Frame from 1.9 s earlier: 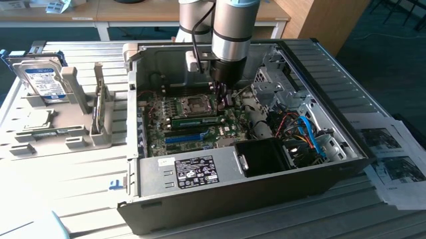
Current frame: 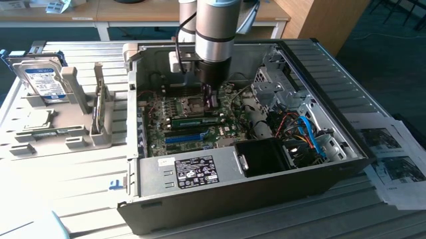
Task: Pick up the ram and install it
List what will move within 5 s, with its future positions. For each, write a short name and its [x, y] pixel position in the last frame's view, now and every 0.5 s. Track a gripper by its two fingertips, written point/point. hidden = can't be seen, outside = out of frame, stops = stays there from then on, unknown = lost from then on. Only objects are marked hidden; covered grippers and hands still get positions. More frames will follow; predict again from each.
gripper: [219, 120]/[219, 120] [215, 121]/[215, 121] [211, 121]/[211, 121] [207, 121]/[207, 121] [204, 121]/[204, 121] stops

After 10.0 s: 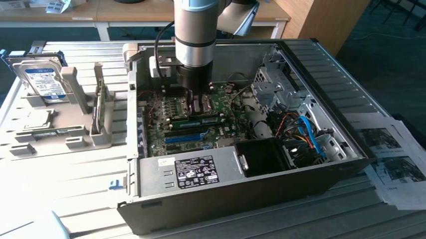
gripper: [203, 124]/[203, 124] [203, 124]/[203, 124] [204, 122]/[204, 122] [204, 119]/[204, 119] [204, 117]/[204, 117] [204, 115]/[204, 115] [205, 114]/[205, 114] [205, 114]/[205, 114] [205, 111]/[205, 112] [205, 109]/[205, 109] [205, 107]/[205, 107]

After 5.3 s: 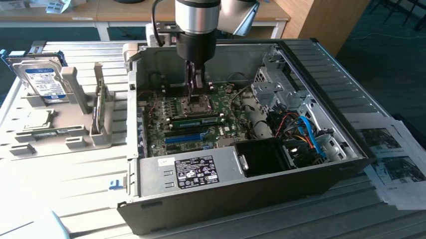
gripper: [206, 106]/[206, 106] [206, 103]/[206, 103] [206, 102]/[206, 102] [206, 102]/[206, 102] [206, 102]/[206, 102] [206, 102]/[206, 102] [210, 101]/[210, 102] [214, 101]/[214, 101] [219, 101]/[219, 101] stops

